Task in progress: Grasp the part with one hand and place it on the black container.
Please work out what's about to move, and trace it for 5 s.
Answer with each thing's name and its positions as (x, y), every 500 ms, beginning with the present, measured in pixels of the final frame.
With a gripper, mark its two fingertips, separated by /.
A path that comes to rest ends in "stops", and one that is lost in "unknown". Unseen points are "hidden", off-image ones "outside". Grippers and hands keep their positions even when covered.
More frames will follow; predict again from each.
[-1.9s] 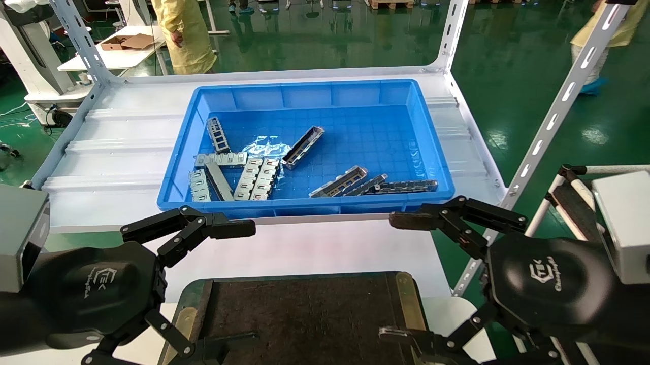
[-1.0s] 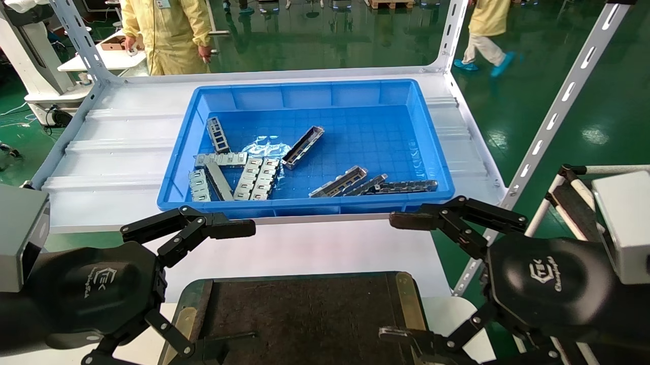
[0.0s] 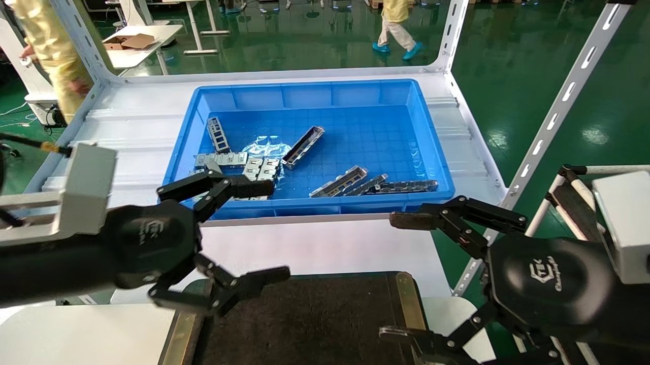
slotted metal part: (303, 147) (303, 147) (303, 147) (303, 147) (303, 147) (303, 145) (303, 142) (299, 102) (338, 98) (359, 145) (369, 255)
robot's left gripper: (259, 248)/(249, 181) (285, 162)/(263, 125) (299, 139)/(272, 115) (301, 145)/(274, 124) (305, 157)/(279, 137) (297, 159)/(277, 144) (292, 155)/(282, 148) (294, 117)/(286, 112) (323, 114)/(315, 109) (329, 160)/(323, 153) (337, 255)/(333, 246)
robot's right gripper: (395, 319)/(399, 231) (395, 319)/(399, 231) (395, 319)/(399, 231) (395, 319)/(399, 231) (393, 316)/(398, 232) (385, 302)/(390, 241) (380, 282)/(382, 256) (379, 272)/(380, 266) stops

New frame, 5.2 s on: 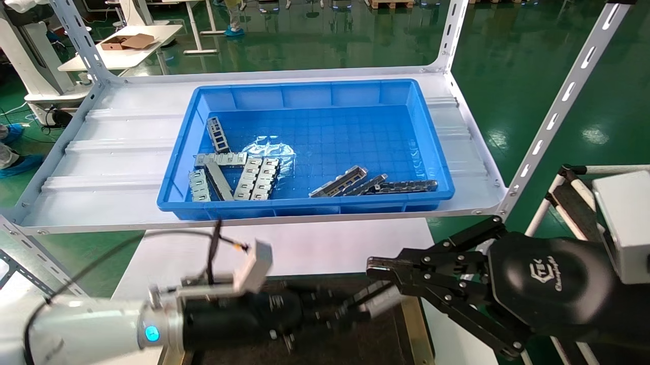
slotted metal part: (373, 299) (385, 336) (350, 303) (326, 295) (319, 297) (316, 301) (315, 305) (315, 308) (319, 311) stops
robot's left gripper: (351, 305)/(347, 294) (370, 349)/(364, 341) (340, 316)/(333, 314) (322, 309)/(314, 309) (316, 313)/(309, 314) (314, 319)/(306, 320) (312, 324)/(304, 325) (312, 327)/(304, 328) (314, 327)/(302, 329) (318, 315)/(296, 316) (318, 319)/(290, 310)
robot's right gripper: (379, 271)/(379, 266) (379, 271)/(379, 266) (379, 271)/(379, 266) (379, 271)/(379, 266) (379, 271)/(379, 266) (379, 271)/(379, 266) (379, 271)/(379, 266) (379, 271)/(379, 266) (379, 278)/(381, 260) (383, 297)/(387, 244) (391, 314)/(396, 234)

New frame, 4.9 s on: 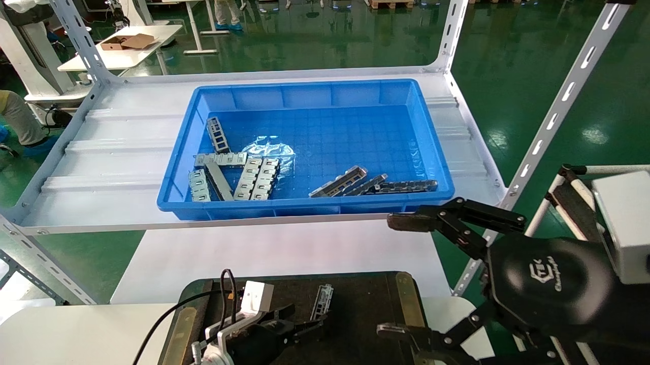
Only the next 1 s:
robot's left gripper: (319, 317)/(292, 310) (307, 326)/(283, 308) (288, 343)/(270, 315)

